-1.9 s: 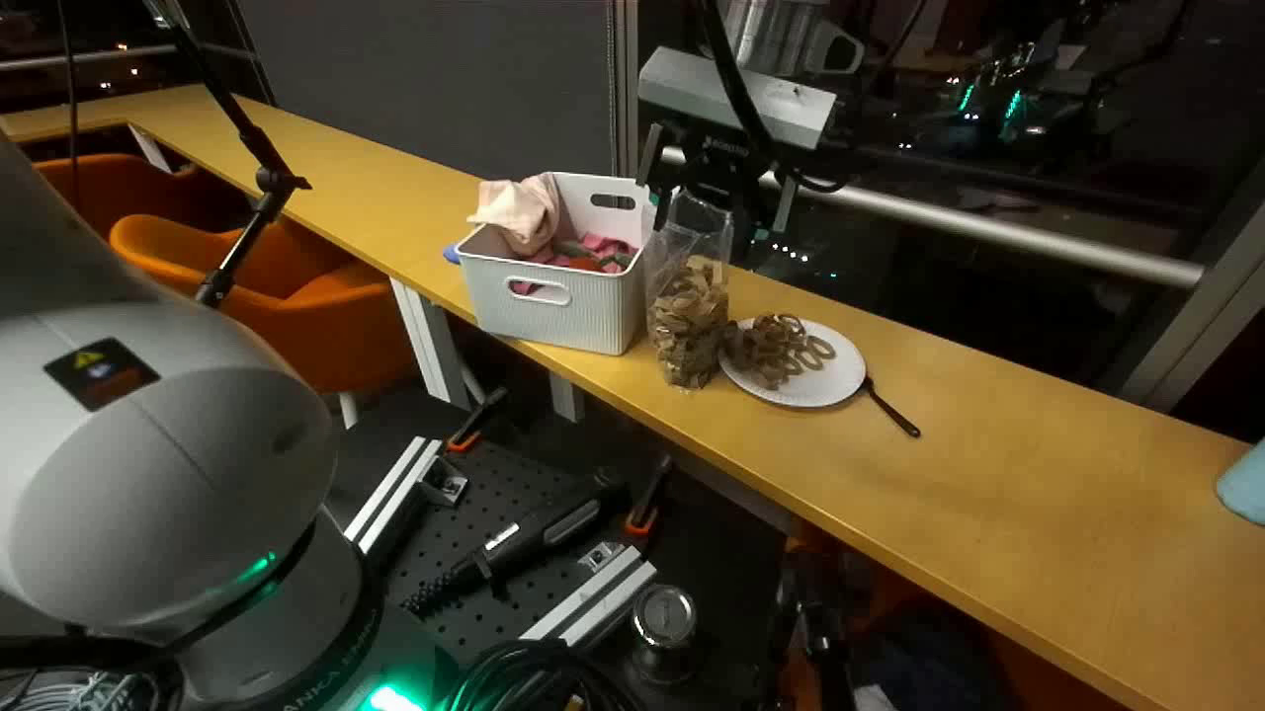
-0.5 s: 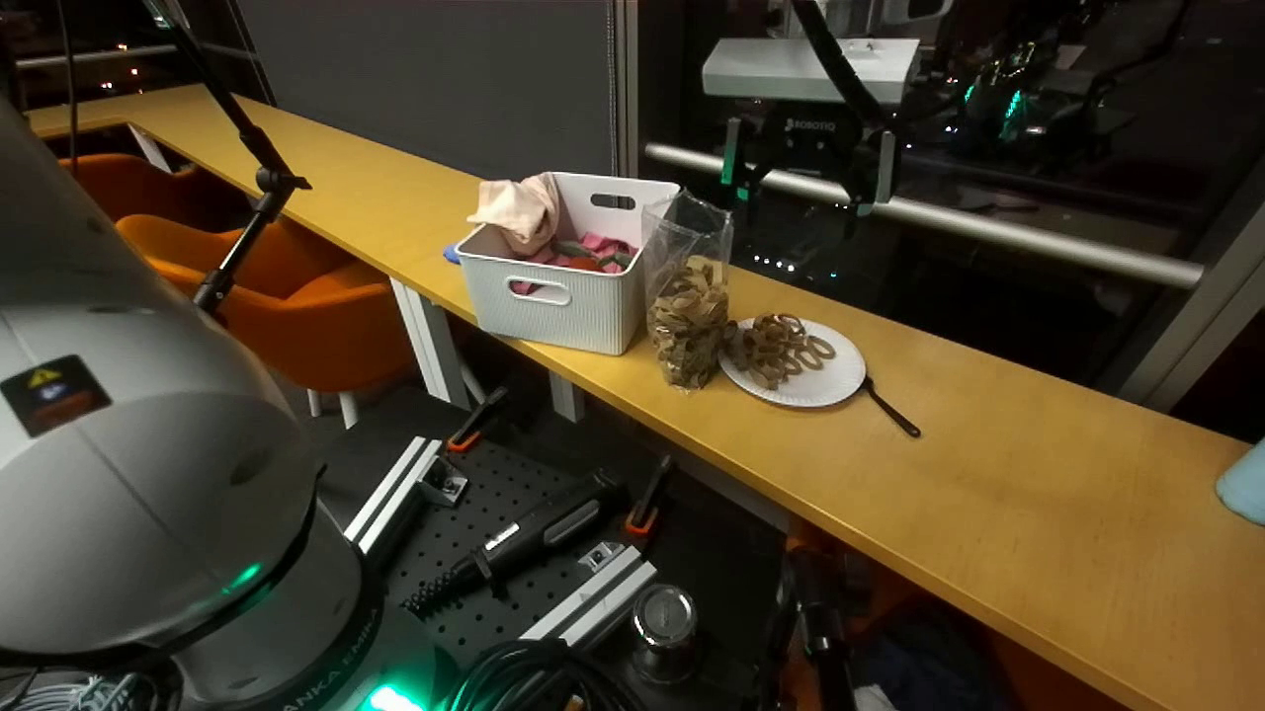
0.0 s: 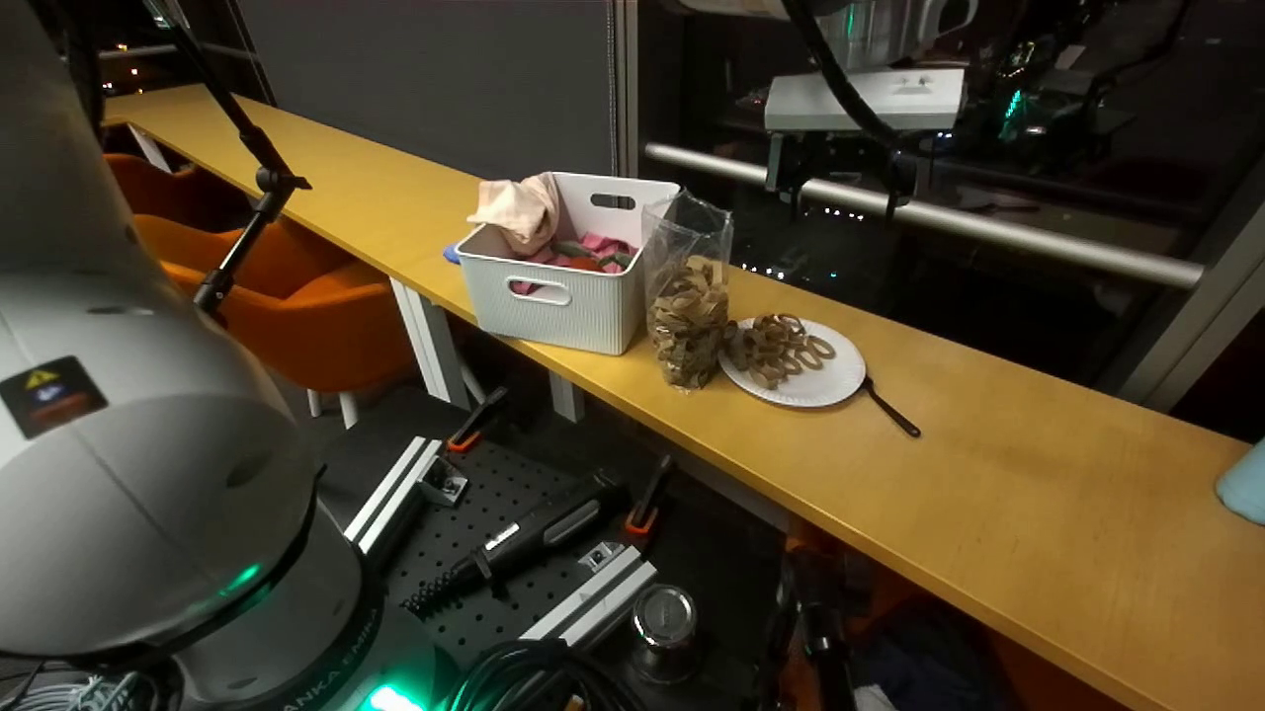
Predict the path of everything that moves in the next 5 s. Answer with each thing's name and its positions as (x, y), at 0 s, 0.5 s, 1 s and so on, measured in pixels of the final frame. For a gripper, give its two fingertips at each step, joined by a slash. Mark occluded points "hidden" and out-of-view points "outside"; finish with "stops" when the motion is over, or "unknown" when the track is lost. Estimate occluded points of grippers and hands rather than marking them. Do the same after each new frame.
gripper: (887, 224)/(802, 221) (871, 253)/(797, 250) (872, 252)/(800, 252) (840, 244)/(778, 251) (807, 267)/(752, 275) (817, 271)/(761, 280) (818, 303)/(766, 312) (787, 307)/(740, 317) (789, 334)/(742, 343) (790, 341)/(754, 348) (780, 341)/(770, 343)

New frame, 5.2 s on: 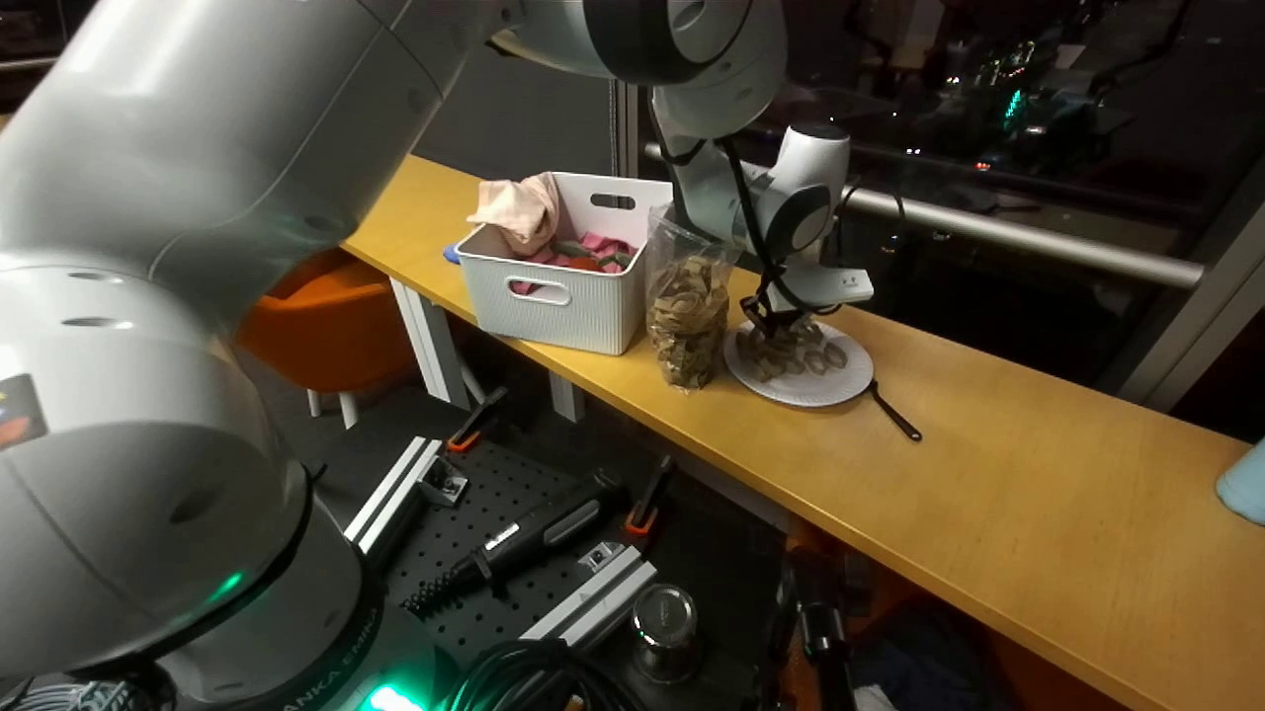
bunch of tan rubber bands: (777, 342) (777, 349) (805, 336) (814, 320) (841, 285) (810, 195) (745, 170) (717, 186) (705, 200) (696, 218) (692, 245)
gripper: (776, 342)/(772, 342) (774, 349)/(769, 350) (809, 333)/(804, 334) (808, 315)/(803, 315) (836, 280)/(830, 280) (824, 170)/(818, 171) (727, 160)/(721, 160) (714, 188)/(708, 188) (699, 195)/(694, 196) (696, 220)/(690, 220) (706, 230)/(683, 231)

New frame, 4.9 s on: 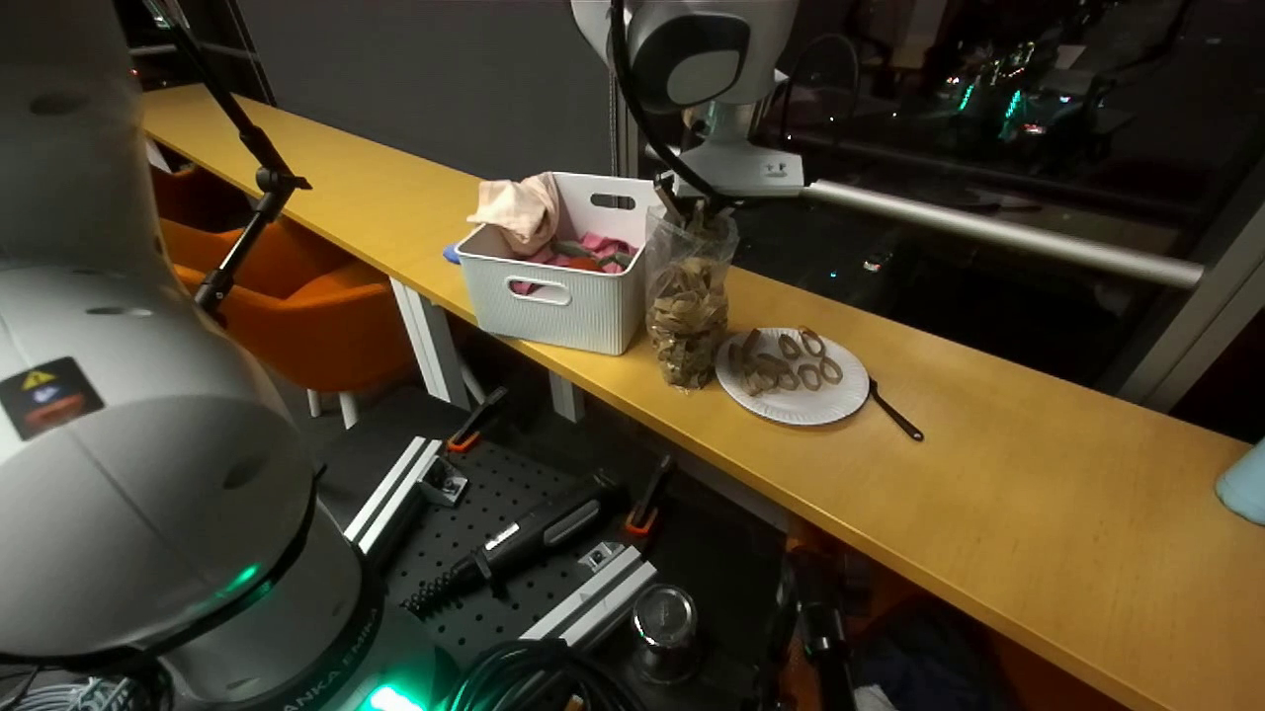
bunch of tan rubber bands: (692, 231) (692, 267) stops
gripper: (701, 230)/(688, 230) (718, 226)/(672, 227) (759, 210)/(693, 207) (850, 255)/(779, 244) (828, 304)/(767, 297) (801, 348)/(744, 342) (804, 357)/(747, 351) (798, 355)/(743, 351) (784, 364)/(746, 361) (771, 367)/(763, 366) (772, 363)/(770, 362)

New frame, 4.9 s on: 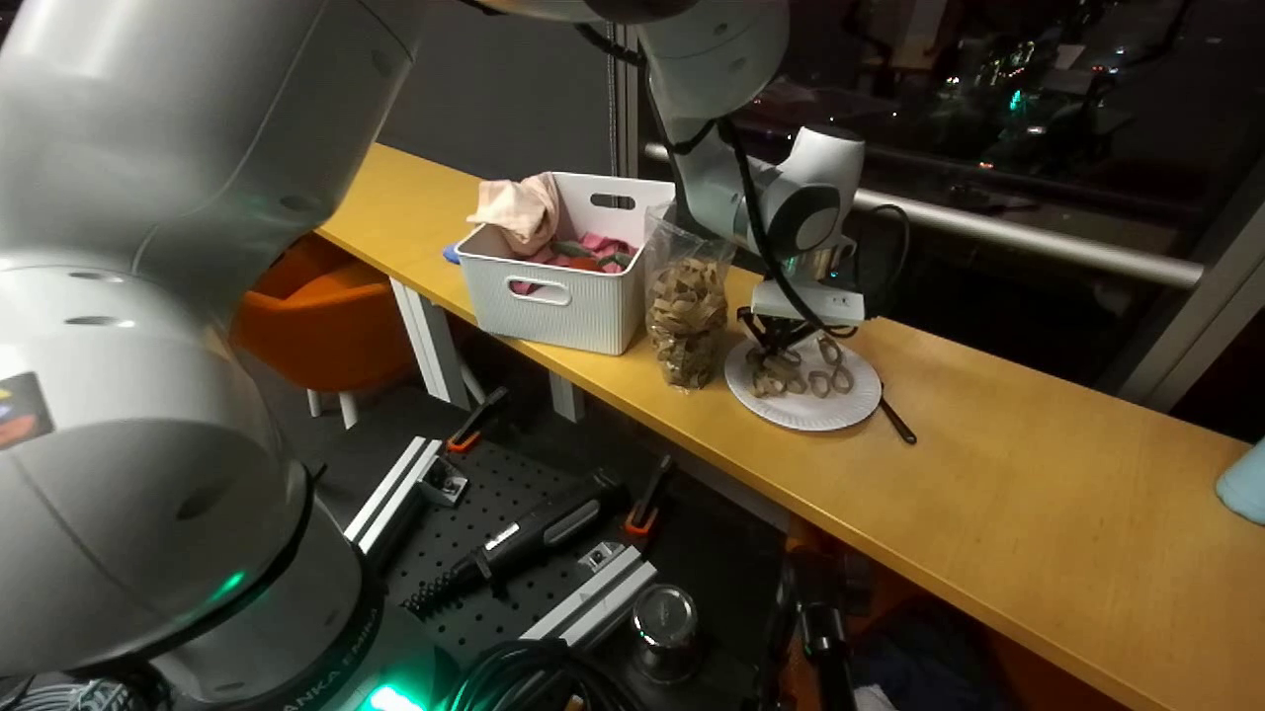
bunch of tan rubber bands: (777, 371) (777, 373) (777, 373) (777, 373) (777, 373) (777, 373) (777, 378) (777, 383) (785, 379) (824, 348) (842, 284)
gripper: (770, 364)/(768, 364) (785, 353)/(783, 353) (790, 364)/(787, 364) (802, 365)/(766, 361) (805, 357)/(750, 350) (796, 370)/(745, 363) (798, 388)/(751, 379) (786, 382)/(773, 380) (787, 376)/(784, 376) (829, 344)/(825, 344) (850, 277)/(845, 276)

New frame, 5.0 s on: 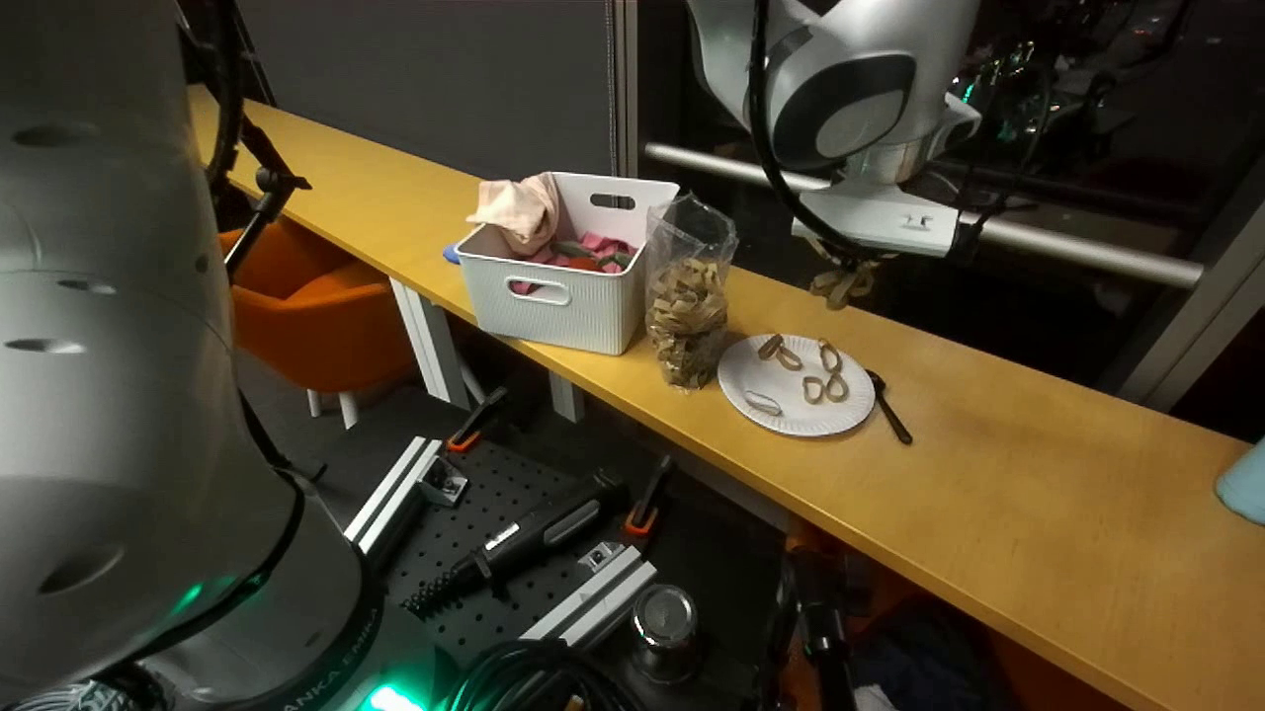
bunch of tan rubber bands: (842, 284) (815, 228) (767, 182) (734, 208) (705, 232) (697, 236) (690, 241) (689, 254) (688, 265) stops
gripper: (850, 277)/(845, 276) (826, 212)/(821, 212) (771, 167)/(767, 168) (725, 200)/(720, 201) (712, 216)/(708, 217) (689, 211)/(685, 211) (697, 215)/(675, 219) (726, 207)/(670, 214) (738, 197)/(675, 205) (779, 198)/(712, 199) (862, 239)/(793, 223)

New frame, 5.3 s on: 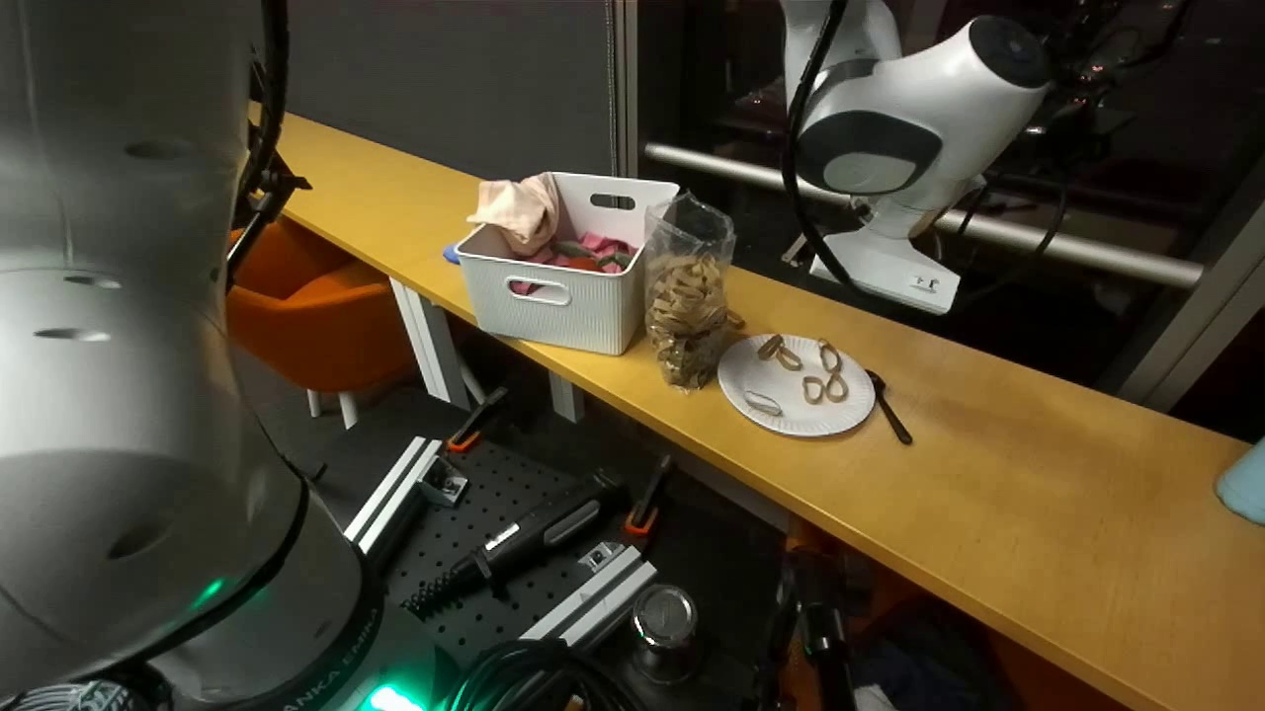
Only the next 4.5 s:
tan rubber band: (828, 357) (828, 357) (828, 357) (828, 357) (828, 357) (824, 358) (818, 360) (814, 360) (804, 349) (785, 334)
gripper: (860, 295)/(798, 277) (846, 325)/(789, 307) (833, 338)/(778, 320) (841, 352)/(786, 335) (847, 354)/(793, 338) (832, 364)/(803, 354) (818, 362)/(816, 361) (816, 360)/(815, 359) (809, 344)/(807, 343) (788, 324)/(786, 324)

